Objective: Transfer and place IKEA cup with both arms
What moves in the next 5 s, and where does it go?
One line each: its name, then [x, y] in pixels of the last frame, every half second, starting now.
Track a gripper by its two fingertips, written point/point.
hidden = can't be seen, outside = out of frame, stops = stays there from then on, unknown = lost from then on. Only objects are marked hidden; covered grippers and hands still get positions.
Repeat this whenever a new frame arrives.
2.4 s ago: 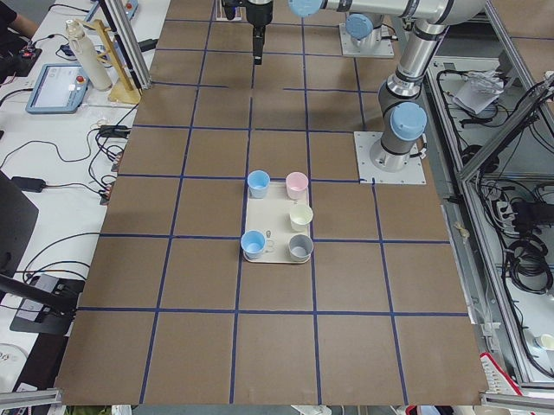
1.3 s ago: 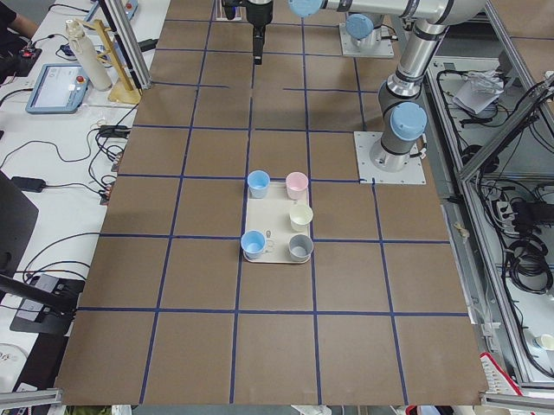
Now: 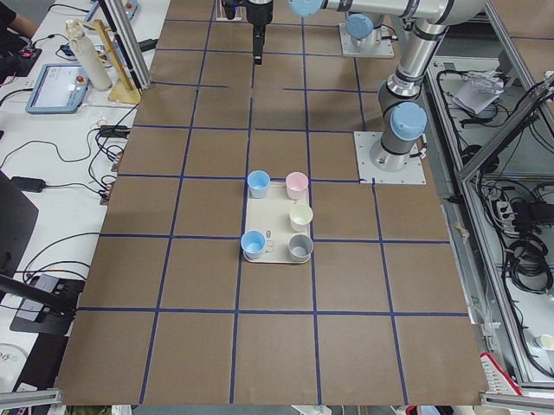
robot's left gripper: [258, 64]/[260, 47] [258, 64]/[260, 47] [258, 64]/[260, 47] [259, 64]/[261, 47] [264, 66]/[265, 46] [266, 64]/[264, 40] [262, 57]/[258, 29] [256, 38]/[249, 11] [259, 32]/[252, 5] [269, 27]/[263, 0] [273, 22]/outside

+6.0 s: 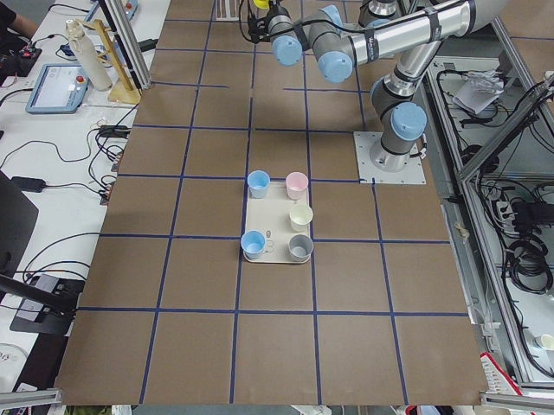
yellow cup: [264, 1] [264, 1] [265, 1] [266, 0] [267, 4] [266, 41] [265, 78] [264, 117] [262, 160] [260, 184] [259, 197]
robot's left gripper: [273, 8]/outside [271, 2]/outside [271, 2]/outside [271, 1]/outside [272, 4]/[272, 2] [273, 38]/[273, 37] [271, 83]/[271, 82] [264, 127]/[264, 126] [260, 171]/[260, 170] [257, 208]/[257, 207] [258, 220]/[258, 219]
robot's right gripper: outside outside outside/[267, 1] outside/[266, 3] outside outside outside outside outside outside outside

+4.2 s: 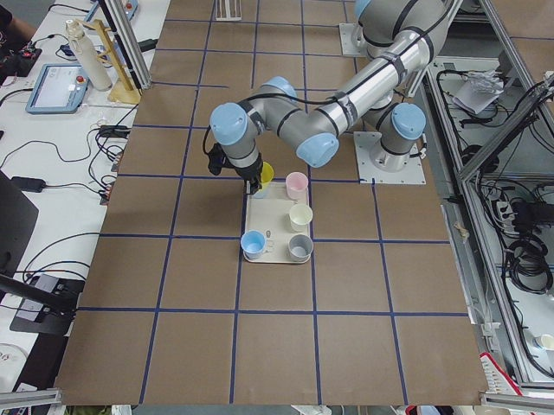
yellow cup: [261, 176] [260, 189] [258, 202] [257, 209] stops
robot's left gripper: [259, 187]/[260, 186] [257, 215]/[257, 214] [257, 220]/[257, 219] [257, 220]/[257, 219] [256, 220]/[256, 219] [256, 221]/[257, 220] [257, 222]/[257, 221] [257, 222]/[257, 221] [255, 228]/[257, 216] [249, 224]/[255, 204] [240, 195]/[248, 171]

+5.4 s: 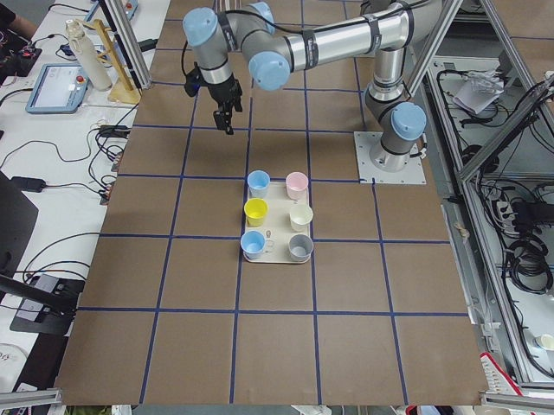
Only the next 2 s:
robot's left gripper: [231, 135]/[239, 114] [243, 74]/[250, 56] [258, 65]/[262, 47] [253, 66]/[256, 48] [254, 66]/[257, 48]

